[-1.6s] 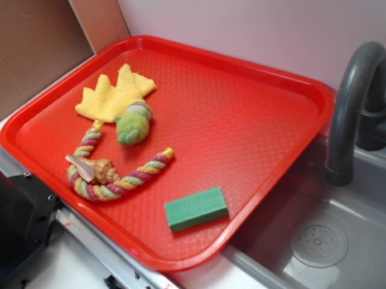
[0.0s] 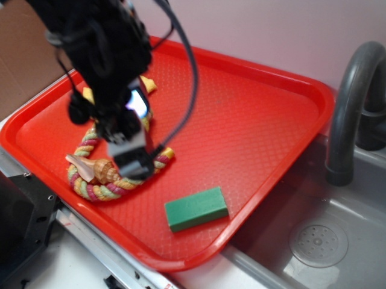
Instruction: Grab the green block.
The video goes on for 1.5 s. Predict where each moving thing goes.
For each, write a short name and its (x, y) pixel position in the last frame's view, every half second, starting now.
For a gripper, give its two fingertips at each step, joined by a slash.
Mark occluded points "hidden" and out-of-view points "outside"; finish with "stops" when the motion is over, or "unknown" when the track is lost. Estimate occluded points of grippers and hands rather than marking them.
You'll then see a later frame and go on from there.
robot's right gripper: (146, 114)/(151, 157) (176, 172)/(183, 218) (189, 199)/(194, 247) (196, 208)/(201, 243)

